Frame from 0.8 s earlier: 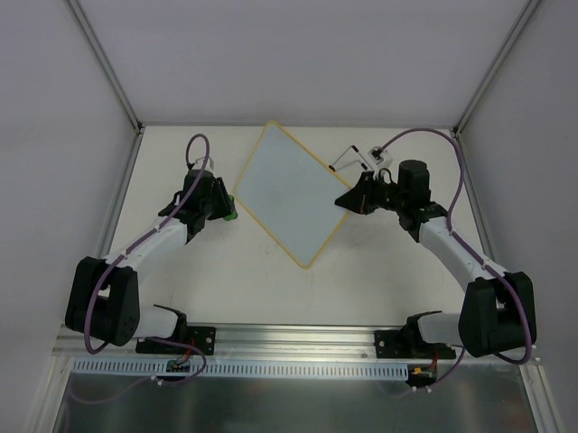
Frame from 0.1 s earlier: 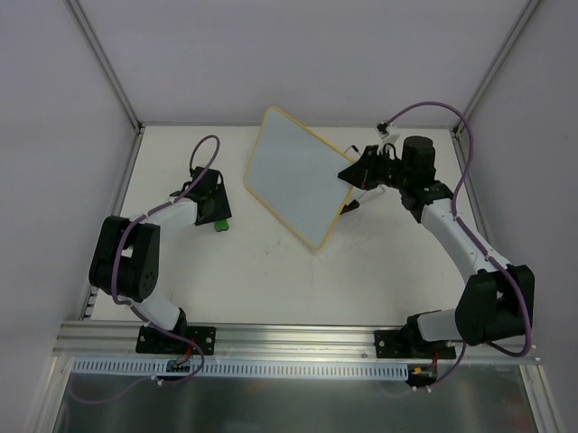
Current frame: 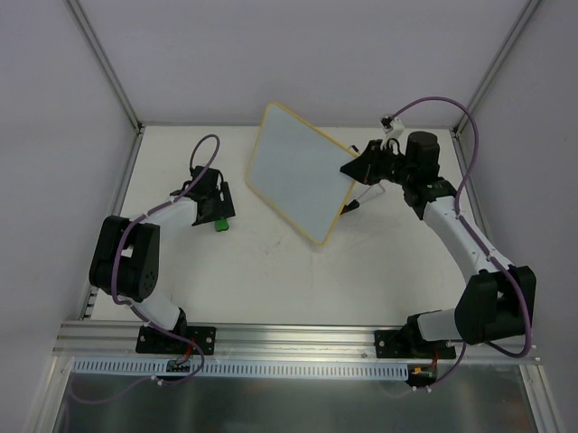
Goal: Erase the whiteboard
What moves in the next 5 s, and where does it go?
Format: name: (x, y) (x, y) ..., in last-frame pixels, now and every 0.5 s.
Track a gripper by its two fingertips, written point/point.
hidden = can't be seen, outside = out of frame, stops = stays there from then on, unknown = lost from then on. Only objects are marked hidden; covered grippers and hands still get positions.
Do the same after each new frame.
yellow-framed whiteboard: (299, 171) (324, 155) (347, 137) (359, 137) (361, 155) (367, 143) (373, 146) (373, 153) (372, 158) (374, 163) (375, 165)
robot's left gripper: (206, 219)/(229, 213) (201, 206)/(230, 199) (194, 197)/(225, 191) (195, 209)/(226, 203) (195, 210)/(226, 204) (195, 210)/(226, 204) (194, 212)/(225, 207) (194, 213)/(224, 207) stops
robot's right gripper: (343, 167)/(343, 167) (360, 155)/(360, 155) (391, 129)/(392, 129) (410, 129)/(411, 129) (404, 150)/(405, 150) (412, 141)/(412, 141) (420, 139)/(421, 139) (415, 153)/(416, 154) (413, 165)/(414, 166) (411, 175)/(414, 177) (408, 178)/(417, 182)

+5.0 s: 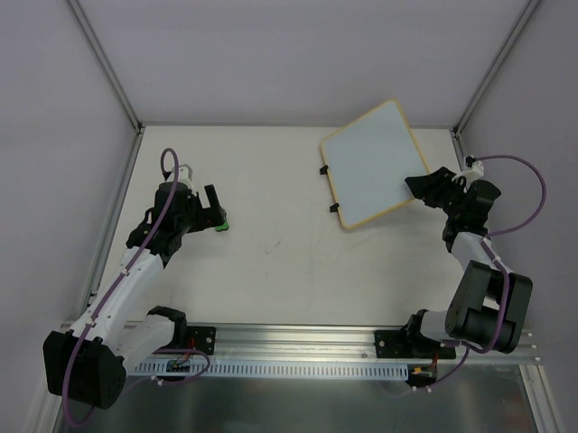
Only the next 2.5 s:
robot's left gripper: (192, 217)/(222, 211) (191, 217)/(222, 211) (186, 192)/(219, 187) (152, 144)/(193, 143) (79, 147)/(133, 144) (56, 160)/(113, 156)
robot's right gripper: (408, 178)/(417, 182) (409, 183)/(424, 189) (439, 181)/(464, 197) (482, 162)/(527, 178) (483, 175)/(536, 186) (499, 184)/(559, 194)

